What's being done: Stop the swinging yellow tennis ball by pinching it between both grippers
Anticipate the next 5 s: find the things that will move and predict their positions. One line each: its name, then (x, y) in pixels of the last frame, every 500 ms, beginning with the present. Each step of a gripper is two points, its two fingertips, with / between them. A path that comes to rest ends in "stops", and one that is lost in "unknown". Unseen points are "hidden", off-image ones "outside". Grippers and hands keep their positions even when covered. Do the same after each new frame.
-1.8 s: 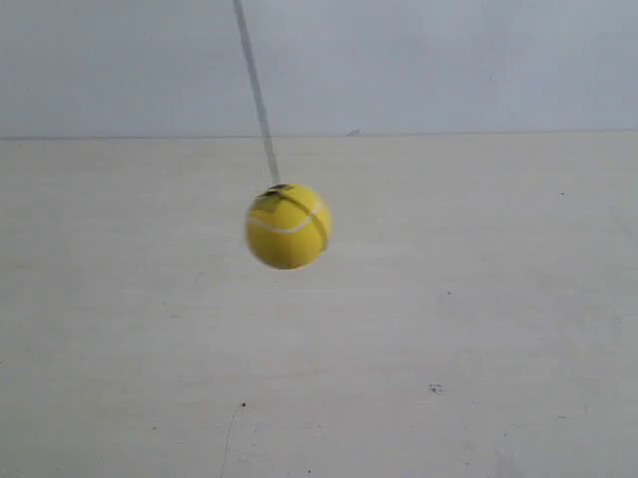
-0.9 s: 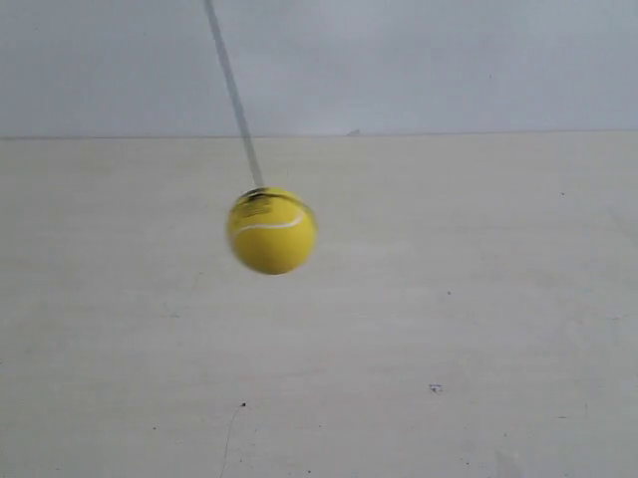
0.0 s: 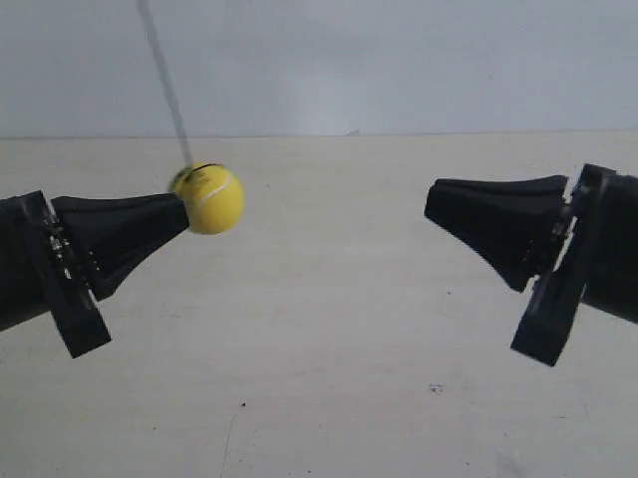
yellow tennis ball: (206, 199) (297, 216) (278, 238) (259, 260) (248, 278) (252, 262) (266, 243) (253, 219) (244, 227) (237, 237) (233, 233)
robot's left gripper: (185, 210)/(187, 213) (235, 179)/(238, 182) (259, 217)/(262, 221) (264, 227)/(267, 231) (269, 236)/(272, 239) (266, 259)/(269, 263) (224, 244)/(227, 249) (239, 248)/(242, 253) (230, 238)/(232, 243) (190, 222)/(193, 227) (224, 229)/(226, 234)
robot's right gripper: (427, 200)/(427, 200) (431, 175)/(431, 175) (417, 192)/(417, 192) (397, 215)/(397, 215) (324, 279)/(324, 279) (308, 292)/(308, 292) (312, 291)/(312, 291) (307, 290)/(307, 290) (307, 288)/(307, 288) (308, 288)/(308, 288) (308, 283)/(308, 283)

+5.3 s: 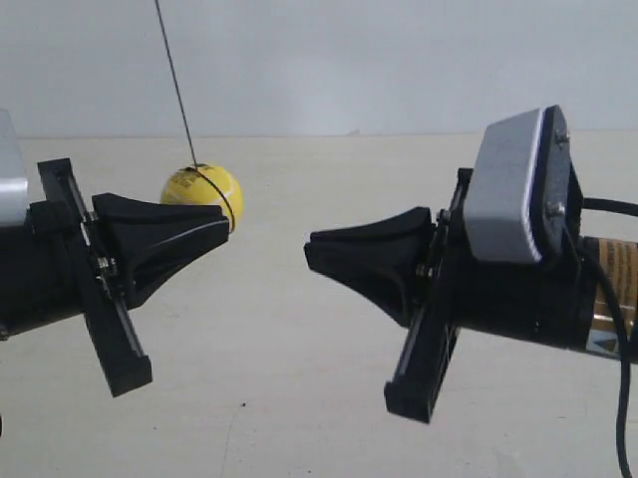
yellow tennis ball: (201, 202) (204, 241) (207, 252) (210, 263) (211, 274) (216, 285) (215, 295) (210, 299) (221, 253) (223, 256) (225, 273)
robot's left gripper: (223, 218)/(226, 223) (205, 214)/(208, 219) (185, 221)/(189, 226) (190, 216)/(193, 220) (171, 234)/(174, 239) (181, 256)/(184, 261) (184, 255)/(187, 260) (187, 256)/(190, 261) (164, 253)/(167, 258) (156, 232)/(159, 236) (180, 250)/(184, 255)
robot's right gripper: (311, 250)/(311, 250) (289, 256)/(289, 256) (279, 251)/(279, 251) (268, 226)/(268, 226) (263, 256)/(263, 256) (261, 267)/(261, 267) (259, 268)/(259, 268) (258, 268)/(258, 268) (257, 268)/(257, 268) (261, 259)/(261, 259) (262, 256)/(262, 256)

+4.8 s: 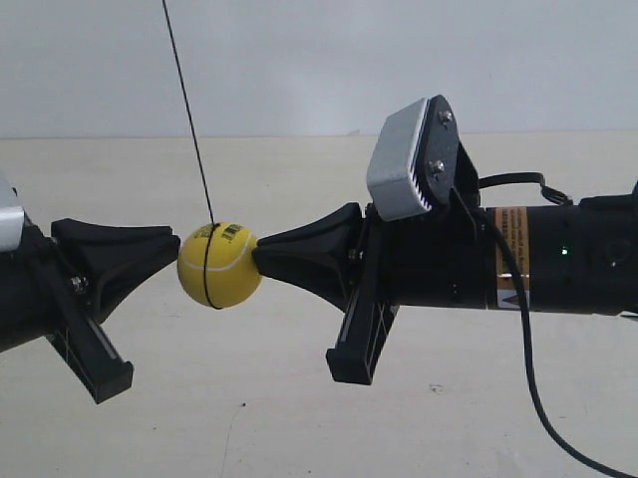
yellow tennis ball: (220, 265) (231, 284) (236, 293) (238, 295) (234, 292) (211, 269) (215, 265) (213, 272) (208, 280) (202, 280) (196, 275)
robot's left gripper: (172, 239)/(176, 243) (187, 264)/(190, 269) (192, 265)/(195, 270) (193, 265)/(196, 269) (193, 264)/(196, 269) (123, 214)/(127, 218) (19, 195)/(24, 198) outside outside stops
robot's right gripper: (262, 257)/(262, 257) (265, 257)/(265, 257) (265, 257)/(265, 257) (265, 257)/(265, 257) (266, 259)/(266, 259) (297, 220)/(297, 220) (377, 169)/(377, 169) (507, 147)/(507, 147) (606, 121)/(606, 121) stops

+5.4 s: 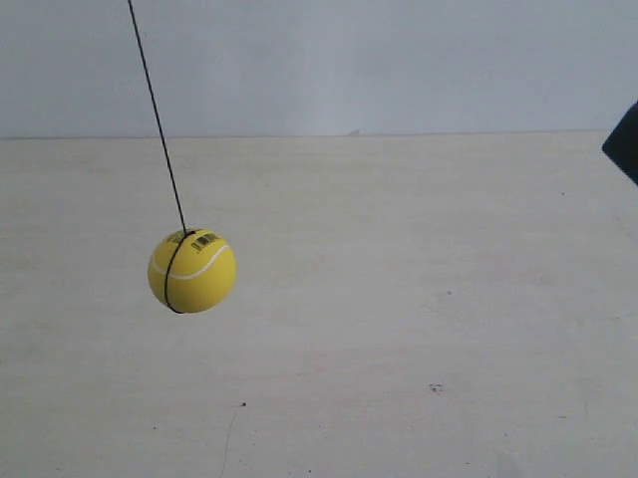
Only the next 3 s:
yellow tennis ball: (191, 271) (205, 276) (190, 273) (191, 274) (198, 280) (192, 281) (187, 282)
robot's right gripper: (607, 122)/(607, 122) (607, 123)/(607, 123) (607, 123)/(607, 123) outside outside outside outside

